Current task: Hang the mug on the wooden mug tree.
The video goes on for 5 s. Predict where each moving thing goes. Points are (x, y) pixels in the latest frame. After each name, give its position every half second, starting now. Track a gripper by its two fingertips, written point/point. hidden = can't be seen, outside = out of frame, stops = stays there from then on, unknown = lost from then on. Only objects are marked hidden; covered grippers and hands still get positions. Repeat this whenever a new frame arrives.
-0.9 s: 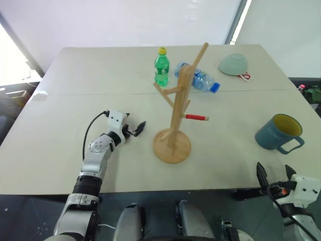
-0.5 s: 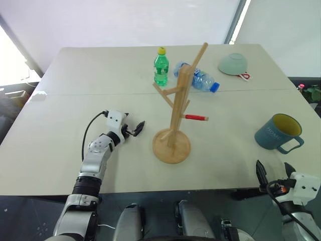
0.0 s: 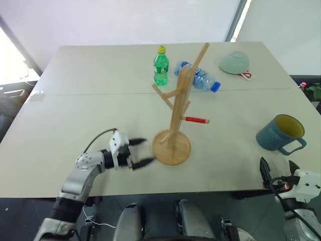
teal mug with yellow interior: (278, 133) (278, 133) (278, 133) (277, 132) (278, 134) (239, 142) (214, 144) (199, 140) (190, 141) (188, 140) (188, 139)
left gripper: (147, 140)/(155, 158) (174, 152)/(178, 180) (174, 152)/(179, 179) (174, 151)/(178, 179) (174, 149)/(179, 177) (164, 142)/(172, 165) (149, 130)/(158, 150) (146, 126)/(155, 147) (144, 116)/(153, 138) (144, 115)/(153, 137) (125, 114)/(140, 128)
right gripper: (262, 157)/(289, 160) (288, 153)/(317, 162) (285, 148)/(314, 157) (283, 145)/(308, 153) (291, 144)/(298, 146) (258, 134)/(261, 131) (234, 125)/(233, 119) (217, 116)/(215, 110) (206, 116)/(203, 109) (201, 121)/(209, 98) (218, 123)/(231, 111)

